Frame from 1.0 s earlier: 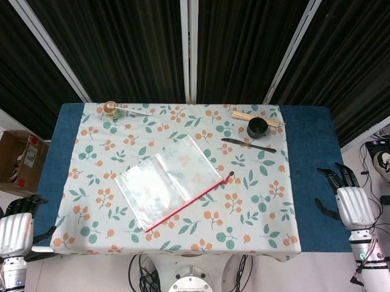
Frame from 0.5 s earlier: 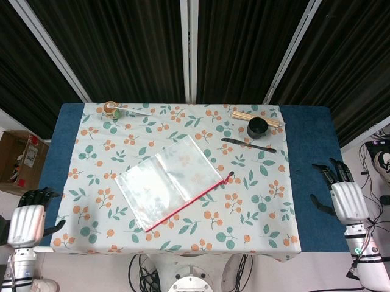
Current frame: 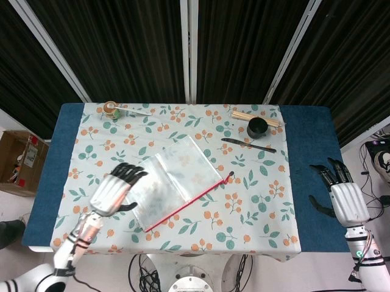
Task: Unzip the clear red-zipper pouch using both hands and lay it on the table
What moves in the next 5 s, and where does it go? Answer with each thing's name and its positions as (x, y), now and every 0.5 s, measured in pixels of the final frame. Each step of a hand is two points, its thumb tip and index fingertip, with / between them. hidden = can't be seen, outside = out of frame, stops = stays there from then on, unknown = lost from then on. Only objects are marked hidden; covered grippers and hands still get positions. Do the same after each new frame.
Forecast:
clear pouch with red zipper: (169, 181) (169, 181) (168, 181) (162, 174) (152, 159) (152, 159) (152, 159) (152, 159) (152, 159) (151, 158) (147, 157)
left robot hand: (136, 204)/(147, 173) (194, 208)/(215, 180) (194, 207)/(216, 178) (182, 200)/(201, 170) (171, 185)/(182, 157) (195, 182)/(202, 165) (205, 180)/(212, 163) (207, 177)/(213, 162) (206, 176)/(212, 163) (203, 171)/(206, 161) (189, 165)/(189, 159)
right robot hand: (310, 196)/(310, 165) (315, 198)/(315, 168) (315, 198)/(316, 168) (314, 198)/(315, 167) (314, 198)/(315, 168) (316, 197)/(317, 167) (318, 196)/(319, 166) (320, 196)/(322, 166) (321, 197)/(323, 167) (315, 195)/(315, 164) (285, 189)/(279, 159)

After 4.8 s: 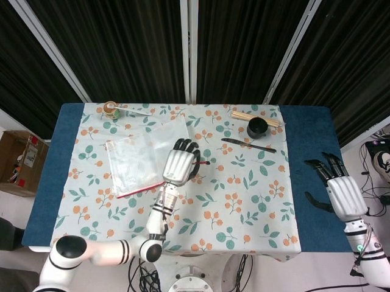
clear pouch with red zipper: (150, 156) (143, 159) (139, 160) (139, 160) (138, 160) (139, 160) (143, 160) (152, 158) (161, 158) (172, 164) (187, 175)
left robot hand: (197, 164)/(198, 157) (175, 168)/(175, 163) (162, 172)/(161, 169) (160, 173)/(159, 169) (157, 173)/(156, 169) (152, 174)/(151, 170) (148, 176)/(146, 173) (136, 182)/(135, 179) (133, 185)/(131, 182) (127, 186)/(122, 172) (105, 186)/(95, 155)
right robot hand: (306, 192)/(304, 161) (254, 184)/(241, 156) (200, 176)/(180, 152) (179, 174)/(166, 157) (161, 171)/(155, 162) (159, 163)/(156, 160) (162, 158)/(159, 156) (172, 155)/(169, 153) (184, 152)/(181, 150) (196, 163)/(192, 161) (221, 193)/(210, 177)

